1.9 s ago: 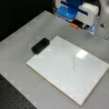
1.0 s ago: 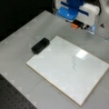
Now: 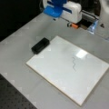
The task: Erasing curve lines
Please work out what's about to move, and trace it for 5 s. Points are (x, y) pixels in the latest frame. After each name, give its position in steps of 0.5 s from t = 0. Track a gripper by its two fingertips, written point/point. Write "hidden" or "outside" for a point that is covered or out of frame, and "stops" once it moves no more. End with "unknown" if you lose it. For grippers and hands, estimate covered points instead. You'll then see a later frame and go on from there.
gripper: (56, 20)/(68, 26) (50, 19)/(62, 26) (45, 19)/(56, 25) (36, 19)/(47, 25) (33, 21)/(44, 26) (34, 24)/(44, 30) (34, 28)/(44, 33) (35, 32)/(45, 37) (34, 36)/(44, 41) (34, 38)/(43, 44) (35, 40)/(44, 45)

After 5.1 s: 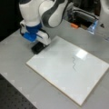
black whiteboard eraser: (41, 46) (41, 46) (41, 46) (41, 46) (41, 46) (42, 43) (44, 37) (48, 31) (56, 31) (65, 34) (70, 36)
gripper: (35, 40)/(44, 45) (35, 42)/(44, 47) (36, 43)/(45, 48) (37, 44)/(45, 49) (38, 45)/(43, 48) (38, 42)/(43, 45) (41, 34)/(46, 38) (44, 29)/(49, 33) (52, 28)/(56, 32) (63, 31)/(68, 36) (67, 33)/(72, 38)

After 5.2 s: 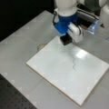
black whiteboard eraser: (72, 37) (74, 42) (74, 44) (74, 47) (74, 50) (74, 50) (74, 51) (73, 52) (73, 53) (73, 54) (73, 55)
gripper: (69, 35)/(73, 40) (72, 39)/(76, 44) (72, 40)/(75, 46) (71, 44)/(74, 49) (72, 47)/(75, 52) (71, 47)/(74, 53) (71, 48)/(74, 53) (71, 49)/(73, 54) (70, 50)/(73, 55) (71, 51)/(73, 56) (70, 52)/(73, 56)

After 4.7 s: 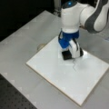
black whiteboard eraser: (73, 54) (72, 55) (72, 57) (74, 60) (76, 62) (77, 66) (77, 67) (78, 65) (79, 63) (76, 57) (70, 48)
gripper: (71, 51)/(73, 56) (70, 52)/(73, 57) (70, 55)/(73, 59) (71, 57)/(74, 61) (73, 59)/(76, 64) (75, 63)/(78, 68) (75, 66)/(78, 71) (78, 70)/(81, 76) (78, 68)/(80, 74) (76, 52)/(79, 58) (68, 46)/(72, 52)

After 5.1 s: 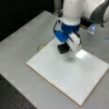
black whiteboard eraser: (69, 46) (67, 44) (65, 42) (64, 41) (65, 40) (60, 37) (54, 37) (47, 39) (41, 40) (39, 43) (39, 45)
gripper: (66, 44)/(70, 50) (61, 39)/(65, 44) (61, 39)/(65, 44) (61, 39)/(66, 43) (61, 38)/(68, 43) (58, 36)/(64, 39) (47, 34)/(54, 38) (38, 38)/(44, 41) (36, 39)/(42, 42) (36, 41)/(42, 44) (36, 44)/(42, 47)

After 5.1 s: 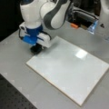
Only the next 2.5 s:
gripper: (36, 45)/(42, 48) (38, 47)/(43, 50) (38, 46)/(43, 49) (38, 45)/(44, 49) (39, 42)/(48, 46) (41, 34)/(50, 40)

